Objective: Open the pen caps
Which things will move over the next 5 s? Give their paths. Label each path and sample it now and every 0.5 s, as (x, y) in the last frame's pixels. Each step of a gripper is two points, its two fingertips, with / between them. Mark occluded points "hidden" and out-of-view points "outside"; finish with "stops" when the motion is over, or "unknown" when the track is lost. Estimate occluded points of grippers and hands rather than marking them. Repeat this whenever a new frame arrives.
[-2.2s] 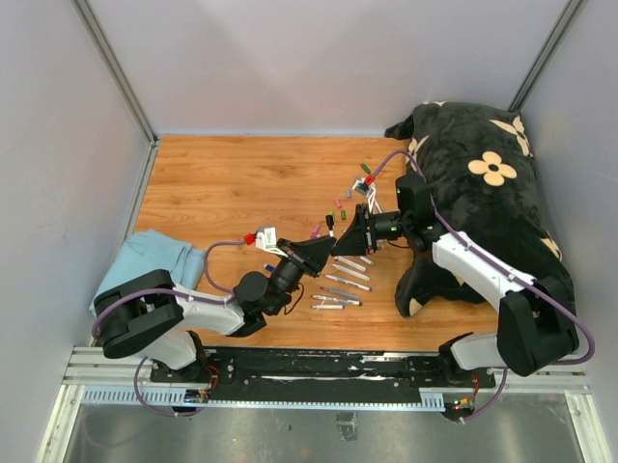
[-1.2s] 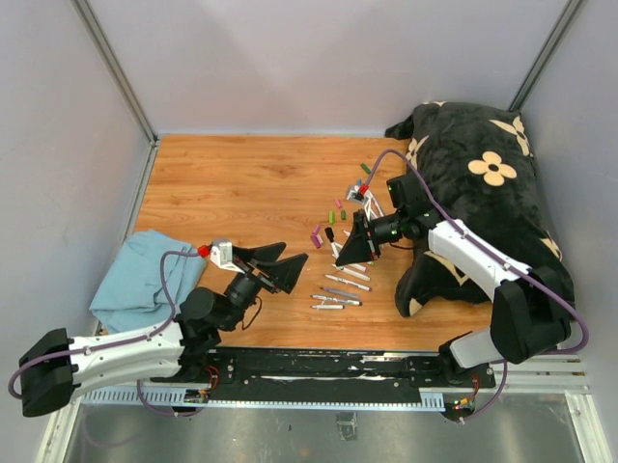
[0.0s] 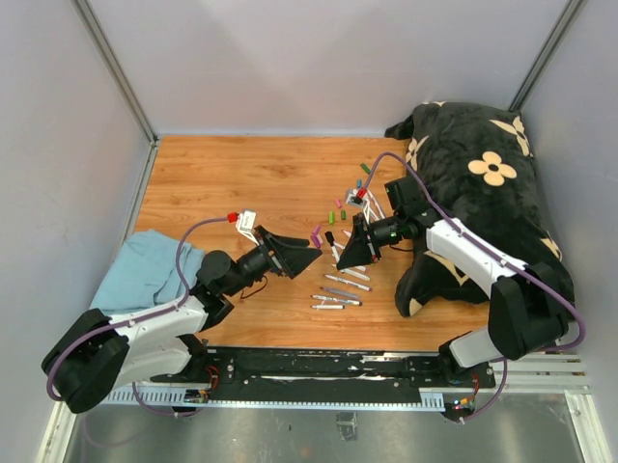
white pen with black tip: (335, 254) (335, 254) (335, 255) (335, 256) (335, 257) (330, 269) (325, 288) (324, 307) (325, 317) stops
robot's left gripper: (308, 241)/(320, 249) (310, 233)/(327, 237) (324, 237)/(335, 238) (331, 237)/(333, 237) (332, 239)/(334, 239) (272, 200)/(274, 200) (256, 222)/(259, 221) (250, 272)/(253, 271) (252, 282)/(255, 281) (256, 287)/(259, 285) (256, 289)/(259, 287)
robot's right gripper: (337, 265)/(337, 264) (336, 265)/(336, 264) (336, 266)/(336, 265) (335, 271)/(336, 263) (330, 263)/(330, 262) (321, 271)/(321, 270) (324, 293)/(323, 292) (322, 316)/(321, 314) (324, 324)/(323, 323) (323, 323)/(323, 322) (326, 319)/(325, 315)

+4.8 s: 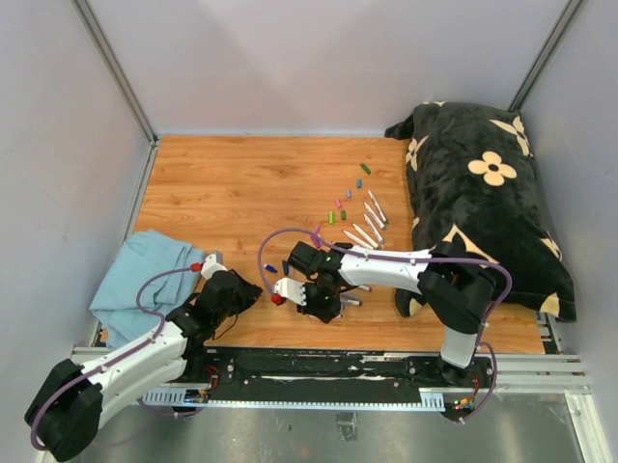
robot's left gripper: (257, 290)/(259, 288) (256, 289)/(259, 287) (255, 290)/(260, 286) (252, 290)/(262, 284) (248, 285)/(263, 276) (242, 277)/(267, 267) (242, 260)/(270, 254) (245, 233)/(274, 233) (231, 177)/(265, 182) (227, 158)/(266, 166) (228, 160)/(267, 169)
robot's right gripper: (325, 321)/(325, 318) (325, 319)/(325, 314) (325, 318)/(325, 311) (325, 319)/(324, 310) (325, 318)/(324, 305) (322, 313)/(320, 295) (330, 287)/(332, 266) (378, 239)/(396, 208) (414, 181)/(451, 154) (410, 168)/(448, 142) (416, 163)/(456, 137)

